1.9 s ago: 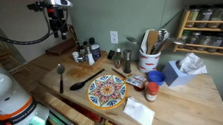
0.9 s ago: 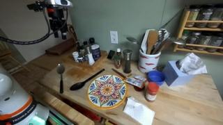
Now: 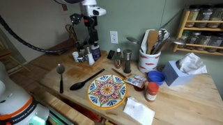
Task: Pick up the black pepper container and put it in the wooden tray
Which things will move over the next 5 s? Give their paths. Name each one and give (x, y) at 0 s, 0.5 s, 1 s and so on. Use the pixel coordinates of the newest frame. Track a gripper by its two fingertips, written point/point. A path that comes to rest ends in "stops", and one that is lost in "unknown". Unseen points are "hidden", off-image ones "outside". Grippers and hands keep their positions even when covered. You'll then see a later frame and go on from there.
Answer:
black pepper grinder with silver top: (127, 61) (127, 61) (127, 61) (127, 61) (127, 61) (127, 61) (126, 60) (121, 51) (105, 32) (89, 23) (86, 26)
gripper: (96, 46)/(93, 42) (112, 52)/(110, 47) (120, 56)/(118, 50) (123, 56)/(122, 50) (125, 58)/(125, 52) (126, 59)/(126, 54) (126, 58)/(126, 54) (120, 47)/(119, 44) (104, 28)/(101, 25) (88, 17)/(83, 14) (84, 22)/(79, 20)

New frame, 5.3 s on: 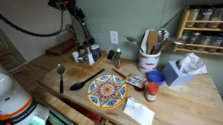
black pepper grinder with silver top: (85, 28) (89, 32) (93, 34) (95, 36) (96, 38) (97, 41) (97, 44) (97, 46) stops
gripper: (84, 23)/(79, 21) (88, 26)/(84, 25) (92, 28)/(88, 27) (94, 30)/(90, 29) (95, 32)/(91, 30) (96, 35)/(92, 34) (96, 38)/(92, 38) (97, 41)/(94, 40) (98, 43)/(95, 42) (100, 40)/(94, 39) (96, 38)/(89, 36)

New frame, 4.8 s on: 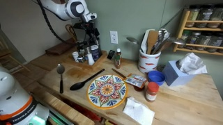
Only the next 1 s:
gripper: (98, 40)/(92, 39) (94, 34)/(87, 32) (91, 31)/(83, 28)

